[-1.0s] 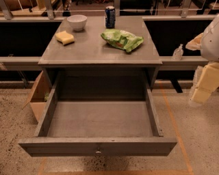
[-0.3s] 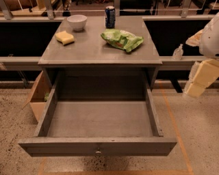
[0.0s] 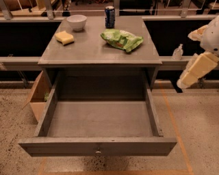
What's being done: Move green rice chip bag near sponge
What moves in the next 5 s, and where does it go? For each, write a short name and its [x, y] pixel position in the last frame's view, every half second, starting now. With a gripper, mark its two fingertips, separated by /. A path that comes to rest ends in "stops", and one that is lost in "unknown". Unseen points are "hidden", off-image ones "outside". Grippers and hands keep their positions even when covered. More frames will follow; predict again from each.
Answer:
robot gripper: [180, 85]/[189, 36] [152, 65]/[168, 30] [132, 50]/[154, 24] [132, 48]/[156, 23] [132, 47]/[155, 23] [128, 45]/[151, 23] [125, 45]/[148, 24] [127, 40]/[139, 28] [127, 39]/[134, 31] [124, 45]/[136, 30] [121, 51]/[137, 29]

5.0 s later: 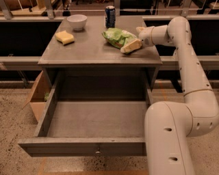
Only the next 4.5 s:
green rice chip bag: [121, 40] [119, 39] [117, 39] [112, 37] [104, 32] [97, 32] [93, 33] [90, 36] [93, 41] [93, 41]
robot gripper: [121, 51]/[137, 29] [120, 46]/[131, 31] [119, 41]/[125, 32] [116, 33]/[118, 28] [108, 26]/[110, 22] [101, 26]/[102, 22] [95, 27]/[97, 23] [91, 29]/[94, 24] [88, 32]/[94, 23] [100, 30]/[115, 12]

